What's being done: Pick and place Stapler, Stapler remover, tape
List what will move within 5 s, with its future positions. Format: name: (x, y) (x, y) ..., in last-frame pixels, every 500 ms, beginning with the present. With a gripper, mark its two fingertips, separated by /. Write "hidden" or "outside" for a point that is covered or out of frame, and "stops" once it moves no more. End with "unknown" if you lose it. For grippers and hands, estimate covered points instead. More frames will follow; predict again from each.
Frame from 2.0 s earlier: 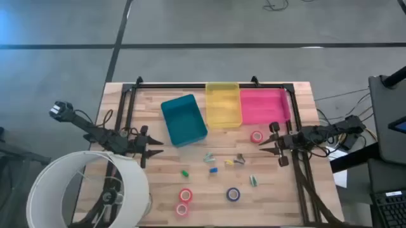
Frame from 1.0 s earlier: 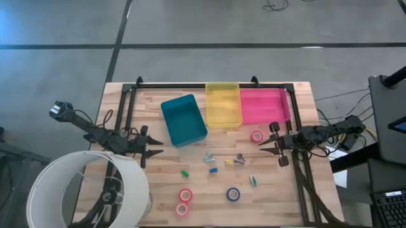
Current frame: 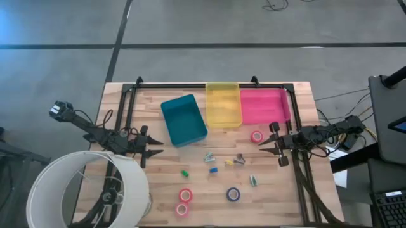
robot's left gripper: (163, 144)/(163, 150) (163, 144)/(163, 150) (163, 144)/(163, 150) (163, 144)/(163, 150) (163, 144)/(163, 150) (163, 144)/(163, 150) (163, 139)/(164, 146) (159, 127)/(161, 133) (163, 134)/(164, 141) (177, 151)/(176, 159) (186, 161)/(184, 168)
robot's right gripper: (260, 149)/(259, 146) (260, 149)/(259, 146) (260, 149)/(259, 146) (260, 149)/(259, 146) (260, 149)/(259, 146) (260, 149)/(259, 145) (267, 142)/(266, 138) (265, 136)/(265, 128) (261, 137)/(261, 128) (254, 134)/(255, 125) (247, 130)/(249, 121)

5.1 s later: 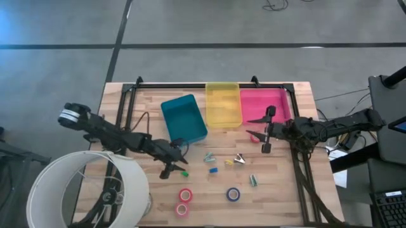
robot's left gripper: (188, 164)/(186, 170) (190, 168)/(188, 174) (185, 167)/(183, 173) (182, 167)/(180, 173) (178, 159)/(176, 165) (175, 159)/(173, 164) (175, 160)/(175, 162) (190, 141)/(190, 144) (187, 115)/(188, 118) (180, 107)/(181, 112) (184, 107)/(186, 112)

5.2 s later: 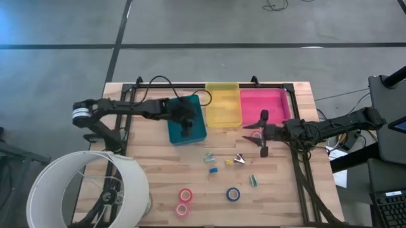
robot's left gripper: (194, 117)/(195, 123) (206, 147)/(206, 153) (216, 163)/(216, 169) (218, 165)/(218, 171) (216, 165)/(216, 171) (214, 161)/(214, 165) (192, 125)/(194, 128) (186, 118)/(188, 120) (189, 114)/(190, 116) (193, 128)/(193, 130) (193, 132)/(193, 134)
robot's right gripper: (242, 137)/(243, 128) (232, 145)/(232, 137) (229, 148)/(228, 140) (230, 147)/(229, 139) (229, 145)/(228, 138) (229, 146)/(228, 138) (230, 146)/(229, 138) (230, 146)/(229, 138) (230, 149)/(229, 141) (230, 158)/(228, 151) (228, 165)/(227, 158)

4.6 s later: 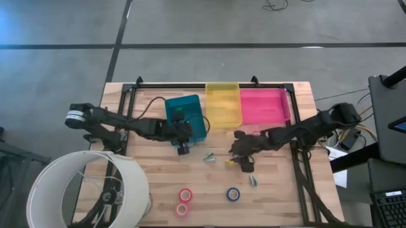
yellow mini stapler: (229, 163) hidden hidden (215, 159) hidden hidden hidden hidden hidden (190, 124) (190, 124)
robot's left gripper: (193, 131)/(193, 133) (193, 132)/(194, 134) (193, 132)/(194, 134) (192, 125)/(192, 127) (189, 123)/(189, 125) (185, 121)/(186, 124) stops
robot's right gripper: (230, 161)/(229, 154) (227, 165)/(227, 158) (228, 164)/(227, 161) (206, 153)/(205, 150) (194, 124)/(194, 121) (186, 125)/(187, 121) (187, 126)/(189, 120) (197, 132)/(198, 125) (221, 149)/(222, 142) (240, 161)/(242, 155) (239, 164)/(240, 158)

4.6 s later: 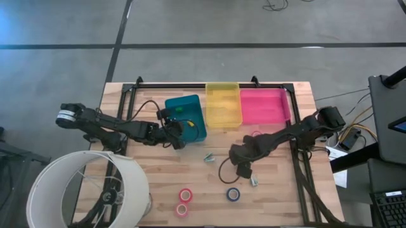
robot's right gripper: (241, 163)/(242, 156) (238, 165)/(239, 158) (235, 166)/(235, 159) (237, 164)/(237, 160) (227, 160)/(227, 158) (216, 116)/(216, 113) (219, 98)/(221, 96) (221, 98)/(222, 96) (219, 98)/(220, 96) (214, 97)/(217, 92) (199, 95)/(202, 89)

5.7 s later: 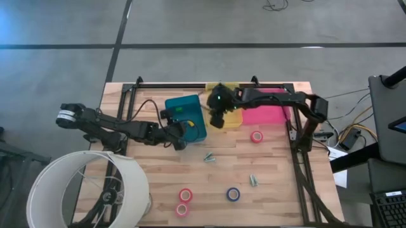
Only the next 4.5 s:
mint green staple remover: (209, 158) (209, 158) (209, 158) (210, 158) (212, 158) (214, 158) hidden hidden (217, 109) (217, 109)
robot's left gripper: (186, 122)/(186, 124) (190, 132)/(191, 134) stops
robot's right gripper: (210, 114)/(211, 109) (214, 148)/(214, 141) (210, 159)/(209, 152) (212, 163)/(211, 157) (213, 160)/(213, 154) (216, 158)/(216, 155) (213, 156)/(212, 153) (220, 128)/(220, 126) (224, 112)/(225, 109) (225, 113)/(226, 108)

